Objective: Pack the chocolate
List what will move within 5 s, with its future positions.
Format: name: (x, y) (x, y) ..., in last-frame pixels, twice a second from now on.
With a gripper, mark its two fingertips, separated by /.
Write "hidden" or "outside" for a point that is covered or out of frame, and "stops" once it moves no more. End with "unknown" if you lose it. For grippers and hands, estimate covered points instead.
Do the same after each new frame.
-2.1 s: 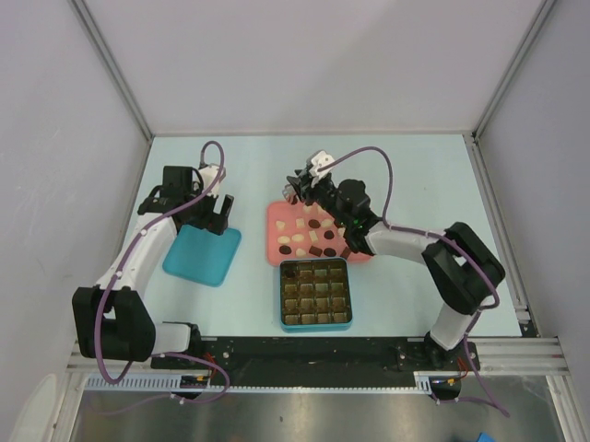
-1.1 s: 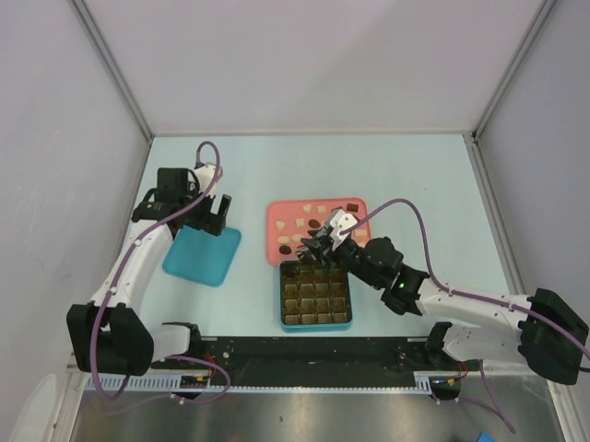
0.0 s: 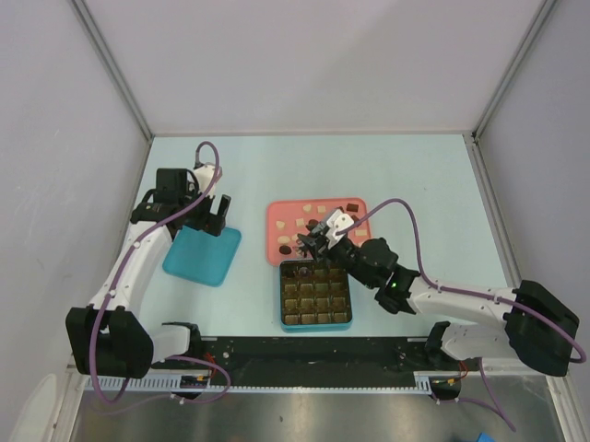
white heart-shaped chocolate: (307, 208) (307, 208) (307, 208) (307, 208) (307, 208) (306, 195) (313, 221) (319, 251) (319, 265) (320, 270) (321, 271)
robot's right gripper: (299, 233)/(306, 225) (299, 185)/(307, 179) (300, 183)/(311, 177) (300, 188)/(311, 181) (301, 188)/(308, 184) (306, 174)/(314, 169) (318, 225)/(325, 219) (318, 237)/(324, 231) (314, 241)/(322, 234) stops

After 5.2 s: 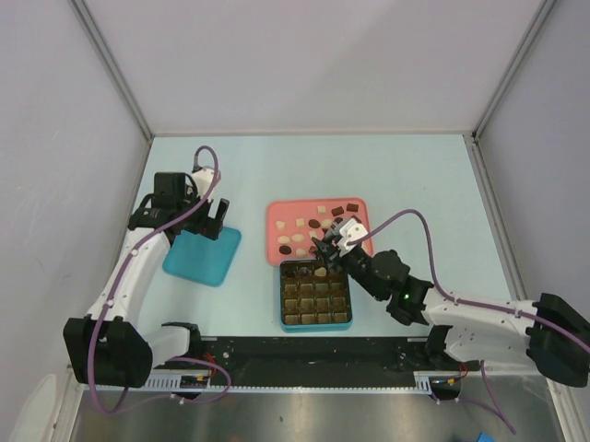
white square chocolate: (321, 209) (321, 209) (321, 209) (321, 209) (321, 211) (327, 207) (332, 204) stops
robot's right gripper: (313, 236)/(322, 229) (315, 184)/(323, 179) (312, 182)/(325, 175) (313, 186)/(325, 180) (315, 185)/(322, 181) (320, 168)/(325, 165) (328, 178)/(334, 175) (322, 184)/(333, 179) (326, 177)/(337, 173) stops

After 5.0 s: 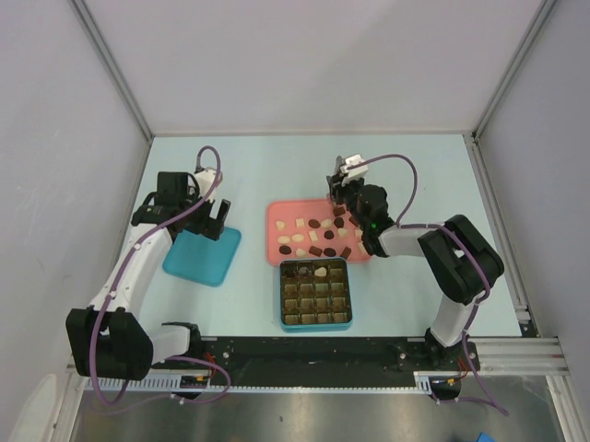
white square chocolate: (333, 203) (331, 193) (332, 212) (334, 249) (336, 264) (336, 269) stops
robot's right gripper: (329, 175)/(339, 172) (329, 172)/(336, 169) (331, 178)/(339, 174) (336, 223)/(343, 219) (331, 235)/(338, 231) (328, 234)/(338, 227) (337, 197)/(344, 195) (333, 176)/(343, 172) stops

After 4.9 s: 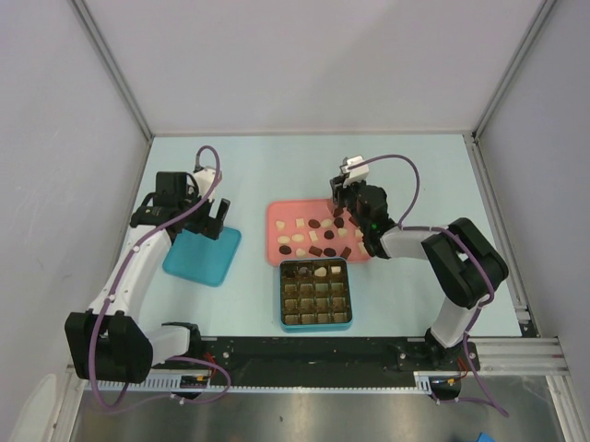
brown rectangular chocolate: (338, 211) (326, 212) (296, 241) (283, 279) (286, 285) stops
robot's right gripper: (333, 179)/(341, 176) (321, 173)/(329, 169) (290, 216)/(297, 209) (275, 253)/(281, 246) (274, 258)/(283, 248) (280, 244)/(289, 235) (324, 188)/(332, 185) (346, 177)/(355, 174) (345, 173)/(359, 170) stops

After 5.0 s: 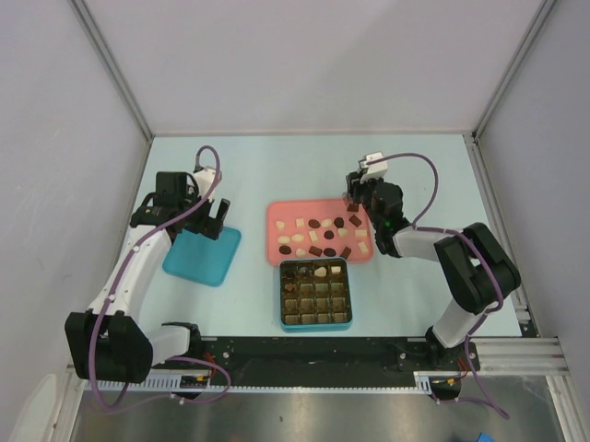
brown rectangular chocolate: (352, 207) (352, 207) (351, 208) (342, 200) (313, 229) (306, 272) (304, 282) stops
robot's right gripper: (349, 176)/(361, 173) (350, 183)/(363, 179) (353, 181)/(360, 179) (345, 177)/(353, 174) (312, 215)/(319, 210) (301, 251)/(307, 244) (297, 262)/(304, 256) (296, 263)/(306, 252) (295, 255)/(303, 246) (276, 197)/(284, 190) (271, 200)/(282, 190)

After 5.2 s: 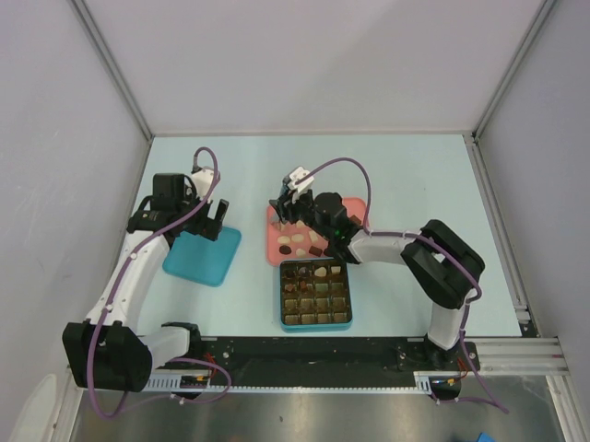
white heart-shaped chocolate: (280, 225) (280, 225) (286, 220) (303, 233) (318, 273) (322, 283) stops
robot's right gripper: (271, 200)/(282, 190) (272, 203)/(280, 196) (277, 193)/(282, 188) (301, 218)/(307, 212) (312, 249)/(318, 243) (312, 257)/(321, 248) (309, 238)/(315, 232) (296, 195)/(303, 190) (291, 194)/(303, 186) (293, 198)/(304, 190) (295, 196)/(302, 192)

